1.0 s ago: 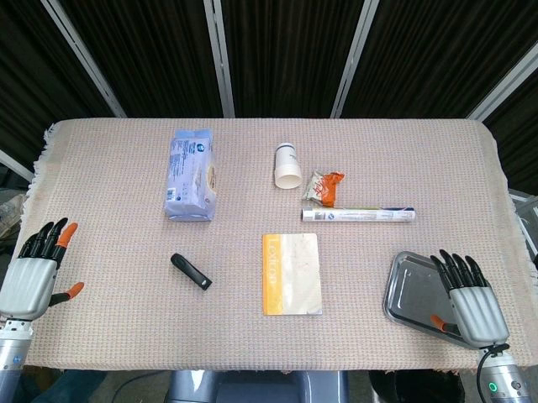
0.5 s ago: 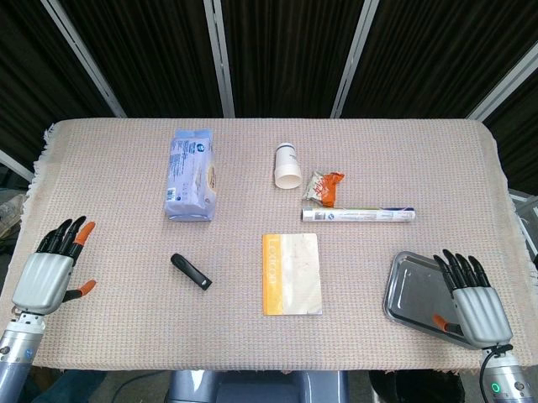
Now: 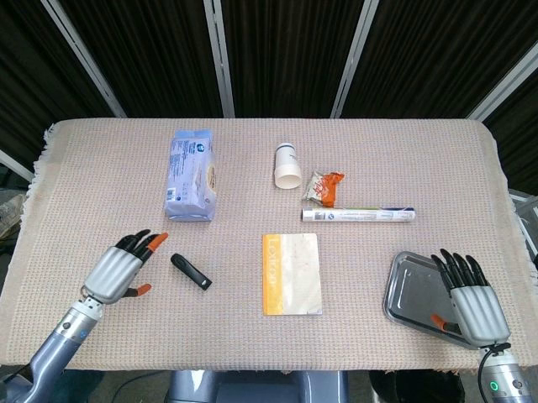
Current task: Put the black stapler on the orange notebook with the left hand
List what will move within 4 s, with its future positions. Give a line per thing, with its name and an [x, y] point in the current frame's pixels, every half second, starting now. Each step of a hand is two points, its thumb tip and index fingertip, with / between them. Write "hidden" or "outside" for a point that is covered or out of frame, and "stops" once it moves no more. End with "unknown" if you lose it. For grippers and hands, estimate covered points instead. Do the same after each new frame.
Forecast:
black stapler: [191, 271] [191, 271] [191, 271] [197, 266] [232, 259] [280, 265] [301, 276] stops
left hand: [150, 285]/[166, 234] [185, 295]/[212, 249] [192, 285]/[209, 264] [203, 277]/[214, 261] [237, 268]/[246, 254] [283, 275]/[295, 262] [304, 285]/[320, 272] [298, 290]/[325, 266] [278, 290]/[315, 252]
right hand: [432, 315]/[432, 255] [442, 312]/[446, 252] [443, 310]/[447, 249] [443, 308]/[447, 248] [442, 307]/[446, 247] [443, 306]/[448, 246] [448, 305]/[455, 244] stops

